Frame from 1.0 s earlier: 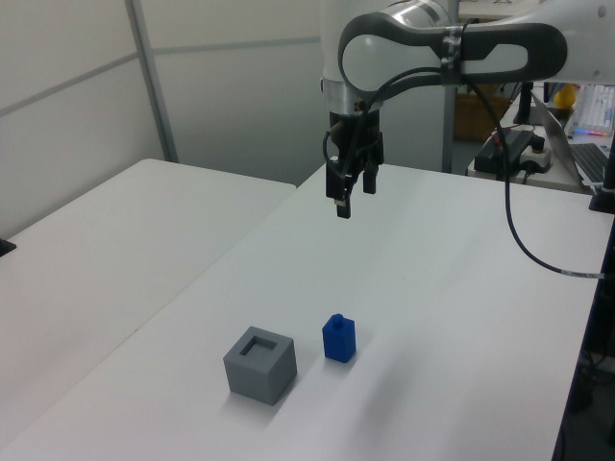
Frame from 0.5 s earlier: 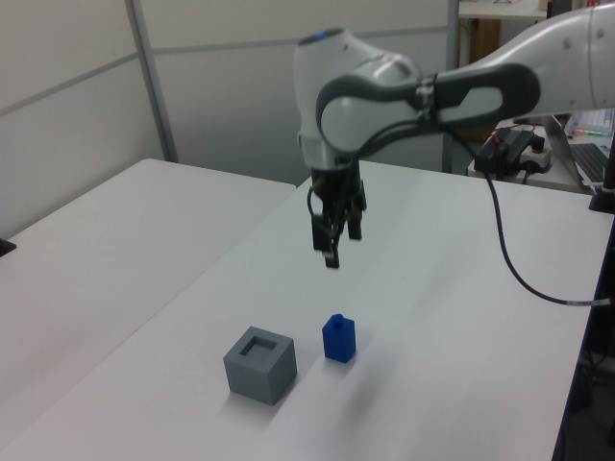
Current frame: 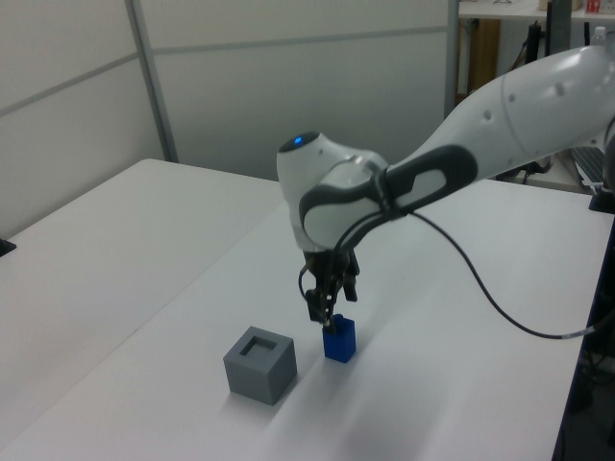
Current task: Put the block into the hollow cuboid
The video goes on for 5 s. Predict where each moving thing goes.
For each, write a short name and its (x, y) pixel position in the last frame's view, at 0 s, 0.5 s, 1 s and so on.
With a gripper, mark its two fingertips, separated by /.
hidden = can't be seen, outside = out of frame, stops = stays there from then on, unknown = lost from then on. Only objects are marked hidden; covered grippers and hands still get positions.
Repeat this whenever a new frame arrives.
blue block with knob: (339, 339) (339, 339) (339, 339) (316, 303) (280, 303) (260, 325) (257, 334) (258, 336) (262, 337) stops
gripper: (352, 302)/(332, 332) (345, 315)/(325, 345) (343, 324)/(331, 341) (328, 259)/(316, 275) (286, 290)/(272, 307) (266, 307)/(248, 324) (263, 317)/(246, 334) (263, 317)/(246, 335) (268, 320)/(256, 338) (271, 309)/(251, 338) (329, 197)/(299, 224)

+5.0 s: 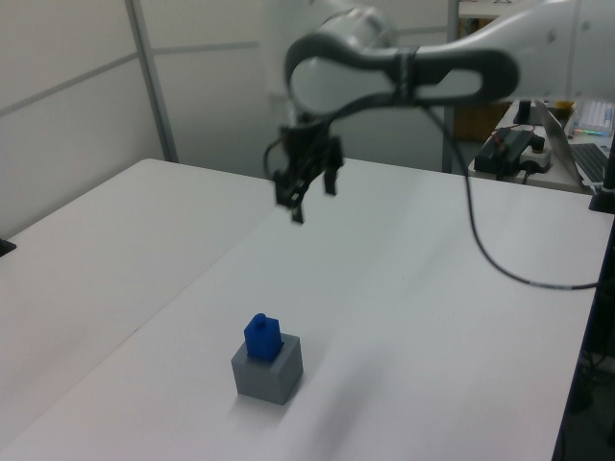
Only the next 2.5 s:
gripper: (329, 197)/(299, 224) (377, 188)/(348, 213) (385, 181)/(355, 203) stops

